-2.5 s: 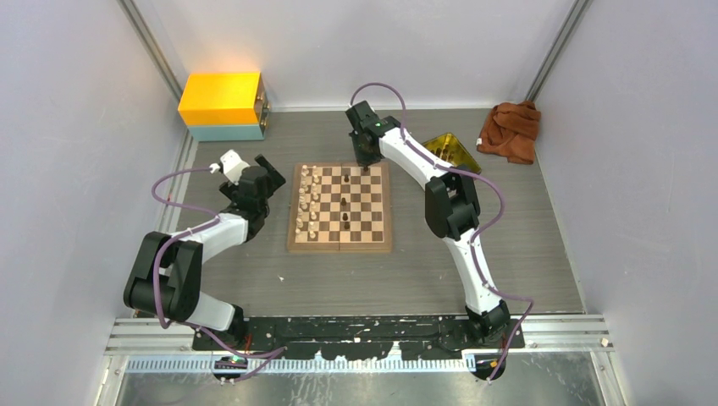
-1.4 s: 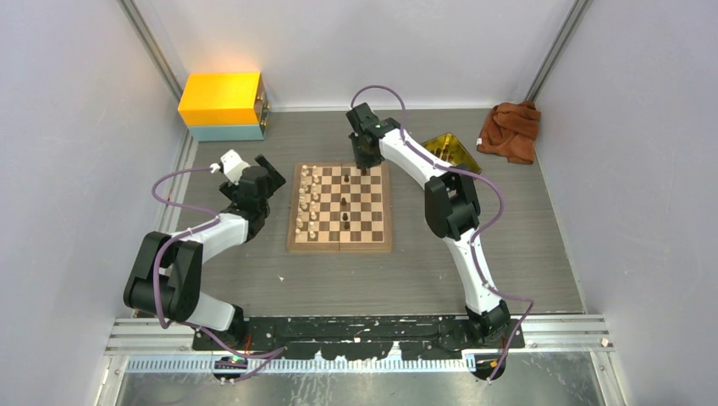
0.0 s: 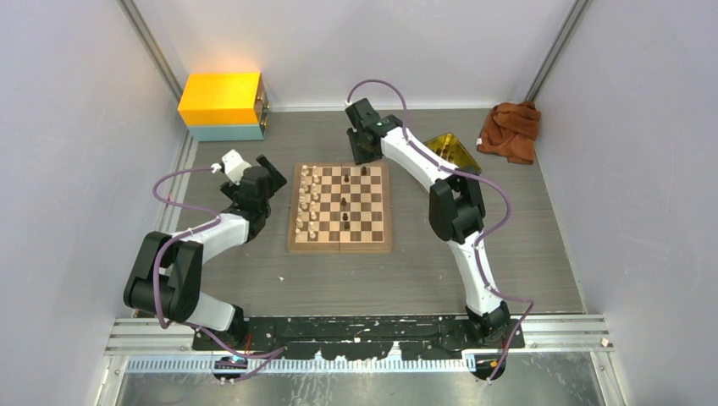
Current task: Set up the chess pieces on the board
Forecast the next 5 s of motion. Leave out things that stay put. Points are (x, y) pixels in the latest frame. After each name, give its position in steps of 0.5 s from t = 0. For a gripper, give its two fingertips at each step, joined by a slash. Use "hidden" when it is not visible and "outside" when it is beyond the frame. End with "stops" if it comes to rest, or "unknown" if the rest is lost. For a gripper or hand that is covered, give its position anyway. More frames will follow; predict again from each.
dark chess pawn: (347, 178) (347, 178) (347, 178) (347, 178) (347, 178) (349, 179) (354, 180) (360, 180) (364, 178) stops
robot's right gripper: (359, 163)/(366, 161) (345, 171)/(353, 168) (343, 170)/(351, 167) (342, 173)/(350, 170) (342, 177)/(350, 174) (345, 177)/(347, 176) (352, 180)/(355, 179) (361, 178)/(363, 177) stops

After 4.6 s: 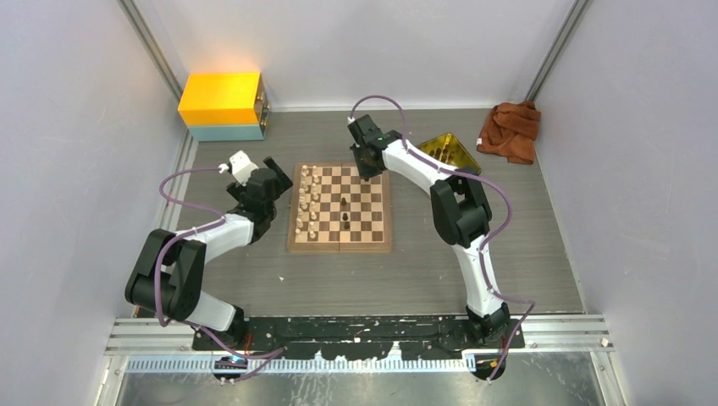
robot's right gripper: (365, 177)/(368, 176) (365, 177)/(367, 176) (364, 178)/(366, 177) (363, 178)/(366, 177) (361, 180)/(368, 178) (355, 170)/(363, 167) (338, 196)/(345, 192) (338, 197)/(345, 193) (339, 201)/(347, 197) stops

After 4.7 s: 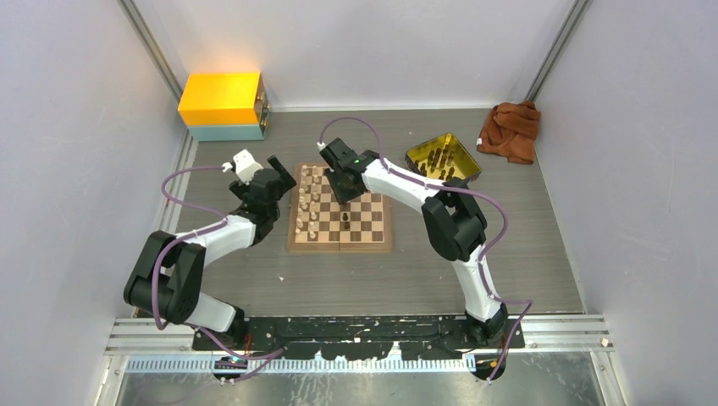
dark chess pawn: (343, 202) (343, 201) (357, 192) (363, 188) (365, 187) (365, 188) (365, 188) hidden hidden hidden hidden
robot's right gripper: (342, 201)/(348, 198) (344, 198)/(346, 197) (358, 189)/(361, 188) (365, 185)/(368, 184) (364, 186)/(367, 185) (363, 186)/(367, 185) (362, 187)/(369, 185) (356, 183)/(363, 181) (345, 208)/(352, 205) (345, 215)/(352, 212) (344, 216)/(351, 212)

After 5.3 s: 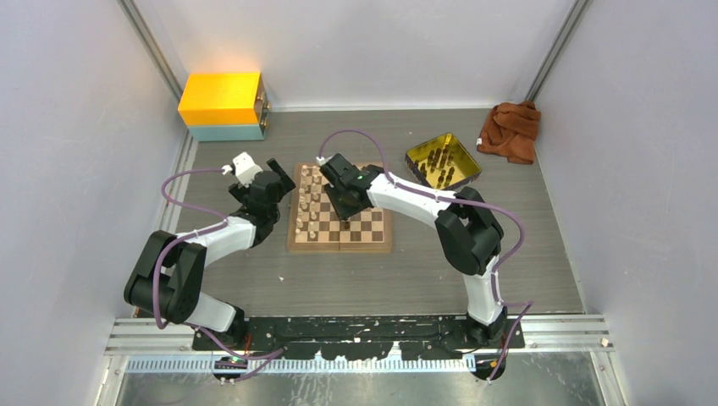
dark chess pawn: (346, 216) (346, 216) (346, 210) (359, 199) (366, 195) (365, 196) (365, 197) (365, 197) (365, 197) (365, 197) hidden
robot's right gripper: (341, 216)/(349, 213) (343, 216)/(346, 215) (345, 210)/(348, 209) (363, 195)/(366, 193) (366, 193)/(369, 192) (365, 196)/(368, 195) (364, 196)/(367, 195) (362, 196)/(367, 195) (362, 196)/(367, 195) (363, 195)/(369, 193) (352, 204)/(360, 201)

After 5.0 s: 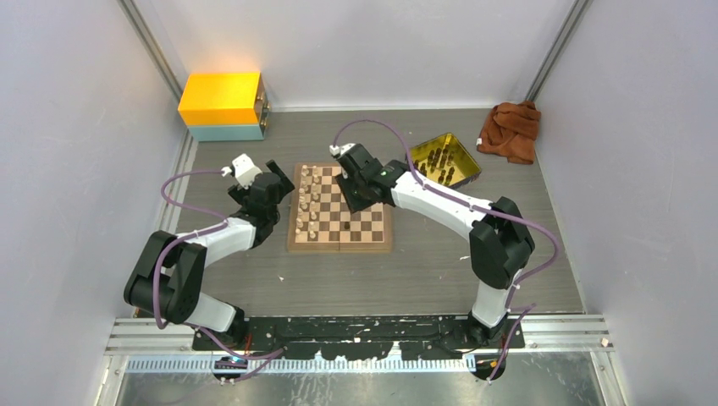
dark chess pawn: (347, 225) (347, 225) (347, 225) (347, 225) (347, 225) (350, 221) (360, 211) (365, 206) stops
robot's right gripper: (351, 206)/(359, 203) (347, 221)/(355, 216) (345, 226)/(353, 222) (342, 226)/(350, 221) (345, 225)/(348, 223) (351, 218)/(354, 216) (361, 207)/(364, 206) (363, 205)/(367, 204) stops

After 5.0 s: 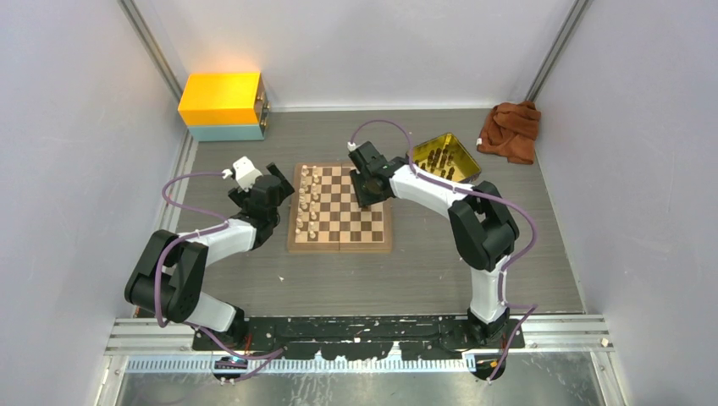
robot's right gripper: (361, 204)/(369, 201) (368, 180)/(379, 178) (423, 148)/(433, 149) (439, 152)/(448, 155) (447, 162)/(456, 166) (450, 165)/(458, 168) stops

